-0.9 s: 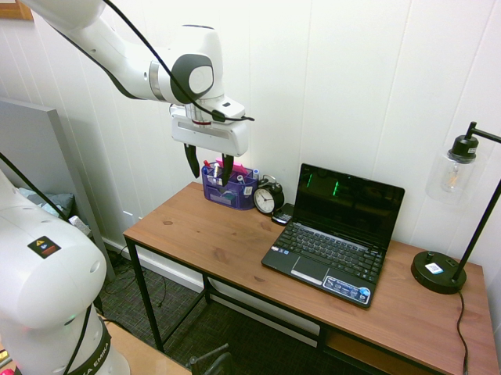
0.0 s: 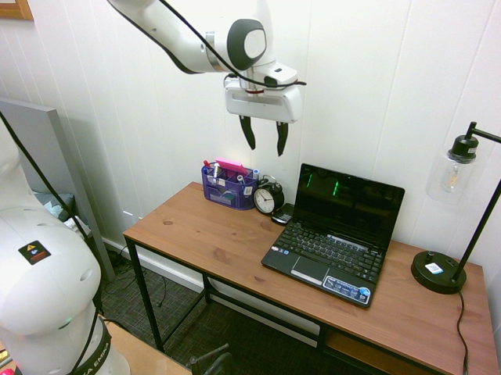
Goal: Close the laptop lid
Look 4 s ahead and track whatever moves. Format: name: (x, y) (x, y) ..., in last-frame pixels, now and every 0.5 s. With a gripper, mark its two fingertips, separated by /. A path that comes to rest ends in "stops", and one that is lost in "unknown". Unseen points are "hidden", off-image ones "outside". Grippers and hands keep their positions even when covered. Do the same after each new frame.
gripper: (282, 153)/(257, 147) (327, 156)/(303, 149) (349, 158)/(325, 150) (354, 160)/(333, 153) (339, 154)/(334, 152) (342, 162)/(342, 162) (347, 174)/(347, 174) (350, 183)/(350, 183) (343, 207)/(343, 207)

